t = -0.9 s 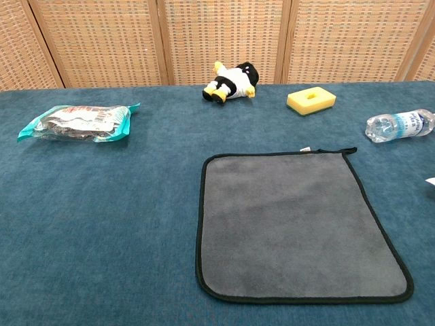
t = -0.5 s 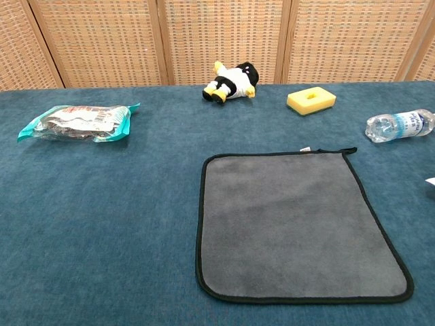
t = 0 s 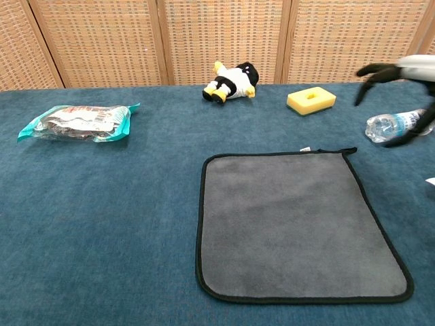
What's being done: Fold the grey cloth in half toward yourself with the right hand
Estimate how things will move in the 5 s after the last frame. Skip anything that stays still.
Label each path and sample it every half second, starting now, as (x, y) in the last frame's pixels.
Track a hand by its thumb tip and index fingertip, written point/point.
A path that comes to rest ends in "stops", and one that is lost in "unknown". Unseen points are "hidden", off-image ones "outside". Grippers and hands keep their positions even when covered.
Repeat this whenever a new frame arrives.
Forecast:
grey and green cloth: (294, 226) (294, 226) (294, 226) (294, 226) (294, 227) (294, 226) (295, 227) (296, 229) (299, 241) (301, 251) (302, 253)
five-fingered robot hand: (385, 145)/(356, 105) (321, 147)/(309, 128) (296, 153)/(288, 141) (295, 160)/(288, 151) (294, 163)/(292, 157) (295, 160)/(295, 152) (296, 168)/(295, 161) (315, 192)/(310, 183) (331, 217)/(326, 209) (338, 243)/(332, 235) (349, 255)/(341, 248)

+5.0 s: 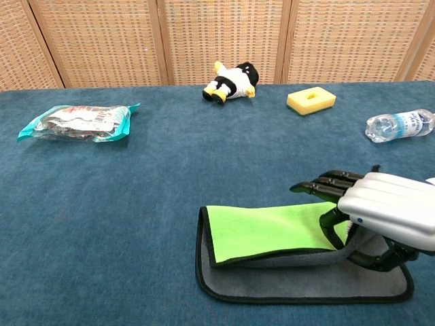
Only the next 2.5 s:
five-fingered robot hand: (349, 255)/(341, 248) (372, 286)/(302, 226) (381, 275)/(299, 195) (417, 276)/(348, 212) outside outside

